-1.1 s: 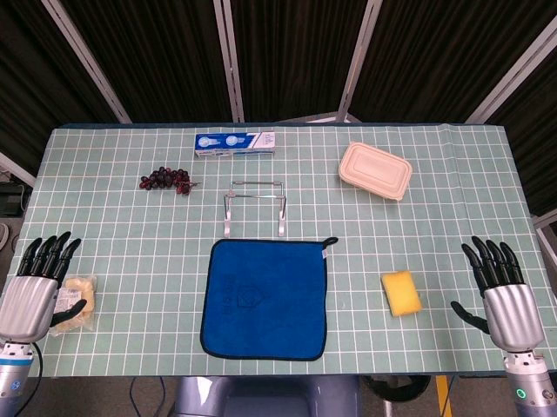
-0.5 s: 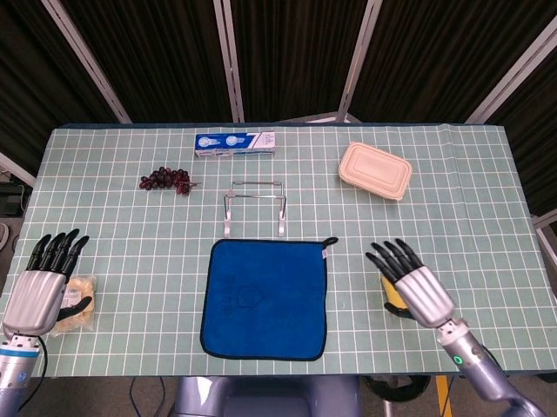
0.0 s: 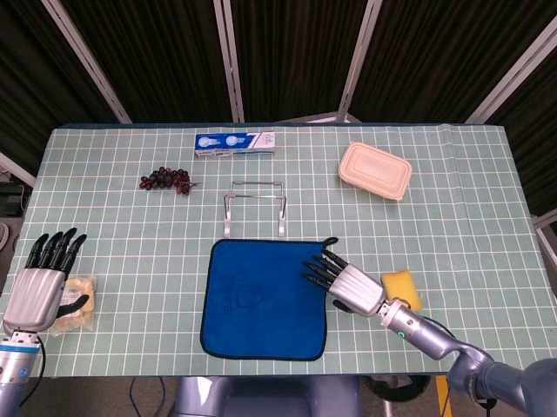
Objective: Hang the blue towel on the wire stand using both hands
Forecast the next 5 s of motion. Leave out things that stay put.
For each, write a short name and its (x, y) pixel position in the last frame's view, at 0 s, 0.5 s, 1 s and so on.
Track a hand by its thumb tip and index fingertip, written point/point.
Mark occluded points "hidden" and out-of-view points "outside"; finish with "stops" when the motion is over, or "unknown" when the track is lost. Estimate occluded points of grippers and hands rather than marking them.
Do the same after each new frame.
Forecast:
left robot hand: (87, 296)/(85, 235) (88, 296)/(87, 235) (89, 296)/(89, 235) (90, 295)/(90, 235) (91, 295)/(92, 235) (115, 293)/(124, 245) (169, 288)/(189, 266) (210, 292)/(224, 282) (224, 290)/(236, 283) (230, 290)/(240, 284) (233, 290)/(242, 286)
right robot hand: (334, 302)/(302, 275) (327, 302)/(297, 279) (321, 303)/(293, 283) (312, 300)/(289, 282) (306, 297)/(292, 286) (303, 296)/(294, 289) stops

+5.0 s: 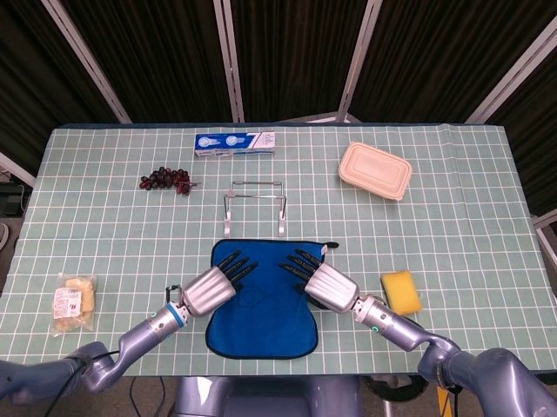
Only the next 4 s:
blue towel: (264, 297) (265, 291) (268, 271) (273, 234) (265, 204) (256, 203) (254, 206) stops
left robot hand: (233, 290)/(242, 286) (229, 283)/(236, 277) (222, 255)/(228, 249) (226, 216)/(231, 210) (224, 180)/(229, 173) (203, 179)/(208, 171) (197, 191)/(202, 177) (187, 206)/(195, 171) (168, 213)/(178, 156)
right robot hand: (304, 293)/(295, 287) (304, 289)/(295, 281) (307, 263)/(299, 254) (307, 215)/(299, 203) (298, 182)/(291, 169) (298, 184)/(292, 172) (299, 192)/(293, 180) (307, 208)/(294, 178) (314, 224)/(294, 170)

